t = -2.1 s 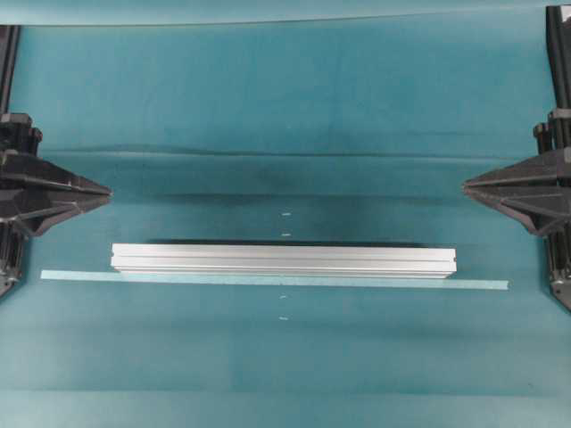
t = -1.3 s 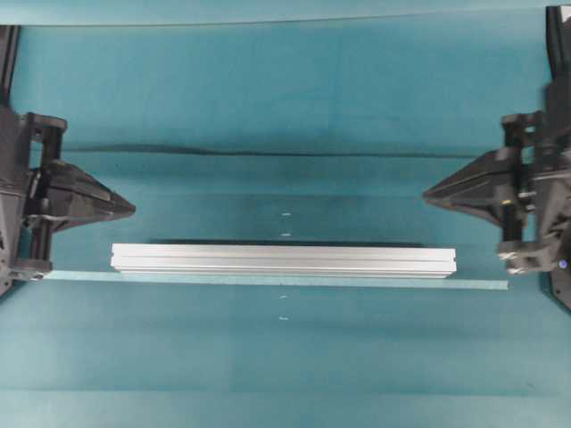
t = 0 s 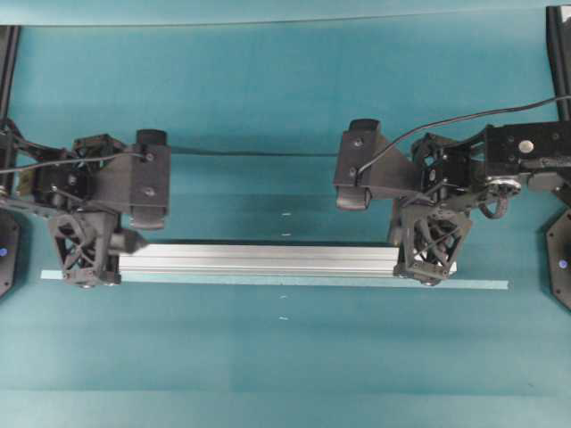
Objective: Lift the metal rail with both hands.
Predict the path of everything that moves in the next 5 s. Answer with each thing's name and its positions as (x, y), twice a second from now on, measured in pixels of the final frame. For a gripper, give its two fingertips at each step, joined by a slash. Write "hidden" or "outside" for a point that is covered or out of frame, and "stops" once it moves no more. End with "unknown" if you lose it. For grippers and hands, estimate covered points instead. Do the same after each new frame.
silver metal rail: (284, 260) (284, 260) (284, 260) (284, 260) (284, 260) (284, 260) (284, 259) (285, 248) (286, 221) (288, 204) (289, 183)
robot's left gripper: (157, 213)/(155, 244) (168, 206)/(164, 268) (178, 220)/(173, 279) (181, 227)/(179, 284) (185, 233)/(183, 287) (189, 244)/(189, 275) (189, 253)/(188, 272) (189, 241)/(188, 261) (159, 207)/(159, 230) (148, 185)/(148, 211) (139, 163)/(139, 192)
robot's right gripper: (389, 248)/(392, 220) (386, 283)/(384, 221) (376, 289)/(374, 230) (378, 292)/(377, 234) (376, 294)/(375, 238) (375, 284)/(375, 242) (376, 281)/(375, 258) (384, 269)/(384, 246) (401, 249)/(400, 222) (421, 233)/(422, 204) (442, 214)/(442, 182)

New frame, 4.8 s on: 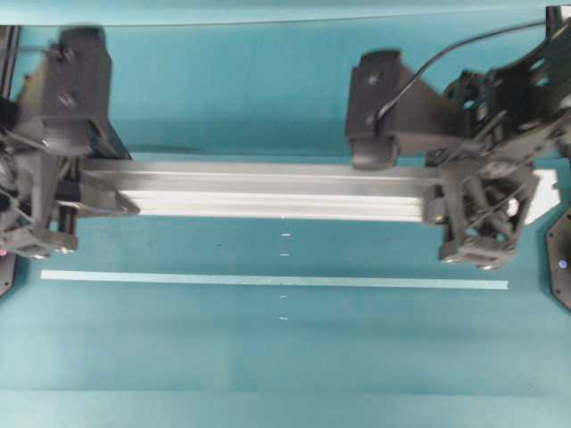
silver metal rail: (288, 191) (290, 174) (290, 174) (288, 199) (287, 223) (287, 242) (288, 254) (287, 259) stops
robot's left gripper: (141, 172)/(141, 199) (136, 156)/(137, 185) (137, 156)/(138, 185) (146, 179)/(147, 206) (162, 211)/(163, 233) (172, 227)/(172, 248) (175, 242)/(175, 262) (172, 246)/(172, 266) (173, 249)/(174, 268) stops
robot's right gripper: (431, 223)/(432, 191) (444, 208)/(445, 175) (444, 209)/(444, 175) (428, 223)/(430, 192) (401, 248)/(403, 222) (386, 264)/(388, 240) (381, 275)/(382, 252) (378, 278)/(379, 256) stops

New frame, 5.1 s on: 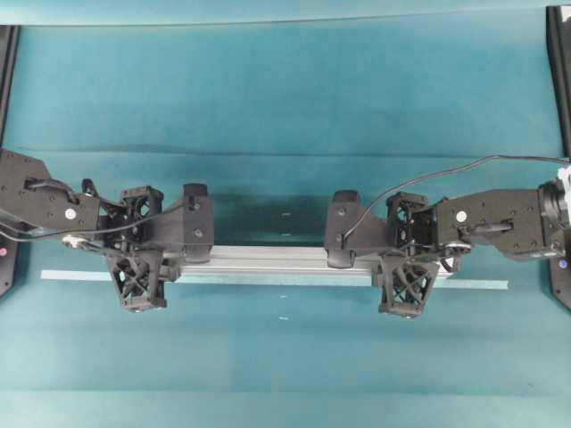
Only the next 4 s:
robot's left gripper: (178, 250)/(178, 270) (175, 233)/(178, 287) (166, 218)/(169, 276) (133, 192)/(132, 258) (110, 175)/(105, 246) (108, 152)/(102, 228) (104, 146)/(98, 223) stops
robot's right gripper: (375, 279)/(377, 257) (375, 292)/(381, 238) (365, 281)/(371, 223) (379, 249)/(384, 183) (410, 234)/(411, 162) (458, 212)/(457, 135) (463, 209)/(462, 132) stops

